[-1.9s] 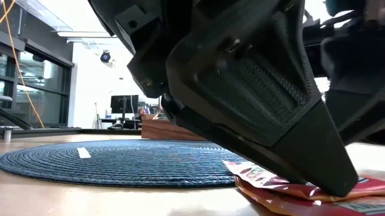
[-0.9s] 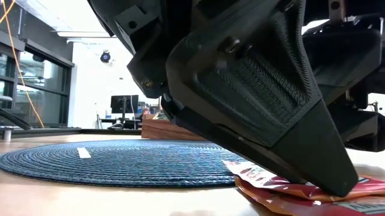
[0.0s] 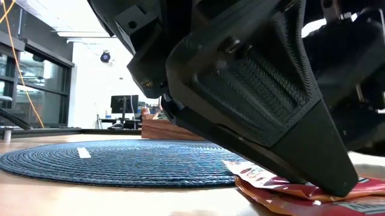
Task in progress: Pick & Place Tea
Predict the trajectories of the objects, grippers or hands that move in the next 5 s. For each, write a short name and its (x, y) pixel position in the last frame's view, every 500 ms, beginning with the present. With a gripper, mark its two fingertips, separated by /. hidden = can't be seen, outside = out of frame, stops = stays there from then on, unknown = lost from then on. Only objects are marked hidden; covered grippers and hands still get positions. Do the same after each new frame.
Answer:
red-orange tea packet: (313, 179) (311, 179) (315, 180) (318, 180) (318, 181) (318, 181) (318, 181) (318, 181) (319, 180) (320, 176) (303, 144)
round blue woven placemat: (164, 163) (158, 165) (158, 165) (158, 165) (158, 165) (158, 165) (158, 165) stops
robot's left gripper: (287, 203)/(317, 215) (287, 204)/outside (289, 208)/outside (304, 202)/(342, 214) (299, 200)/(334, 212) (300, 199)/(335, 211) (300, 198)/(335, 210) (300, 198)/(335, 210) (301, 192)/(336, 202) (281, 102)/(297, 93) (233, 105)/(238, 107)
robot's right gripper: (297, 128)/(312, 162) (287, 149)/(301, 180) (293, 160)/(294, 161) (301, 127)/(301, 127) (309, 144)/(315, 165) (289, 129)/(301, 159) (280, 138)/(294, 172) (297, 170)/(298, 173) (301, 176)/(301, 176) (305, 178)/(305, 178) (281, 113)/(281, 113)

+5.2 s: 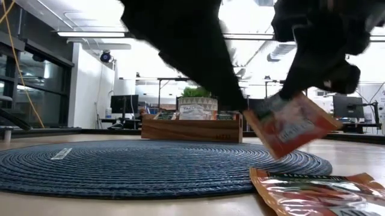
red-orange tea packet: (292, 124) (250, 96) (227, 92) (221, 111) (221, 119) (222, 122) (222, 122) (222, 122) hidden hidden hidden
robot's left gripper: (234, 109)/(240, 111) (223, 47)/(226, 27) (191, 21)/outside (175, 27)/(169, 3) (173, 25)/(167, 1) (171, 47)/(167, 24) (209, 59)/(210, 34) (336, 77)/outside (349, 100)/outside (309, 131)/(363, 106) (303, 140)/(356, 118)
robot's right gripper: (284, 98)/(284, 98) (252, 71)/(252, 71) (227, 77)/(227, 77) (223, 98)/(223, 98) (225, 106)/(225, 106) (221, 98)/(226, 100) (238, 71)/(241, 77) (272, 58)/(268, 68) (329, 73)/(318, 87) (327, 56)/(316, 74) (321, 57)/(311, 74)

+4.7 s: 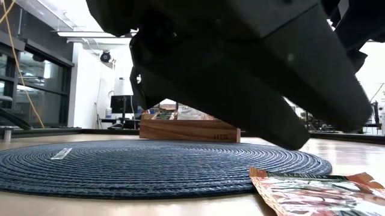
red-orange tea packet: (325, 196) (328, 194) (332, 190) (336, 188) (337, 187) (337, 187) (337, 187) (337, 187) (337, 187) (337, 183) (330, 179)
robot's left gripper: (302, 137)/(353, 115) (314, 174)/(374, 164) (296, 207)/(341, 211) (283, 204)/(312, 213) (282, 206)/outside (282, 207)/outside (282, 207)/outside (282, 207)/outside (282, 207)/outside (283, 208)/outside (262, 177)/(280, 176)
robot's right gripper: (325, 57)/(314, 74) (319, 58)/(310, 74) (343, 52)/(331, 74) (359, 117)/(351, 142) (342, 140)/(340, 168) (333, 124)/(332, 154) (346, 134)/(345, 163) (347, 133)/(348, 162) (349, 158)/(349, 189) (331, 173)/(332, 180) (319, 182)/(319, 182)

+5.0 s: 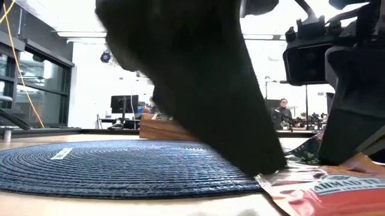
red-orange tea packet: (330, 179) (291, 156) (260, 133) (230, 110) (218, 105) (219, 111) (221, 117) (222, 119) stops
robot's left gripper: (262, 177)/(280, 176) (218, 72)/(218, 55) (185, 58)/(182, 34) (154, 19)/outside (139, 31)/(130, 6) (139, 30)/(129, 7) (139, 32)/(129, 8) (134, 30)/(123, 5) (127, 36)/(116, 14) (99, 64)/(93, 51) (115, 70)/(113, 61)
robot's right gripper: (319, 182)/(319, 182) (295, 147)/(295, 147) (253, 71)/(253, 71) (225, 81)/(225, 81) (221, 93)/(221, 93) (224, 101)/(224, 101) (224, 108)/(224, 108) (224, 108)/(224, 108) (221, 98)/(228, 103) (255, 64)/(259, 68) (286, 60)/(286, 61)

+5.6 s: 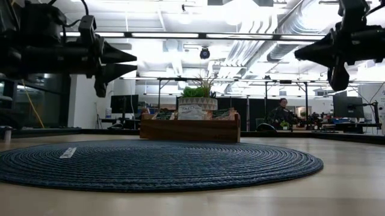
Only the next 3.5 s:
robot's left gripper: (136, 69)/(136, 61) (135, 56)/(134, 49) (123, 26)/(123, 25) (119, 37)/(119, 37) (108, 57)/(108, 57) (99, 42)/(99, 42) (96, 49)/(96, 49) (94, 50)/(94, 50)

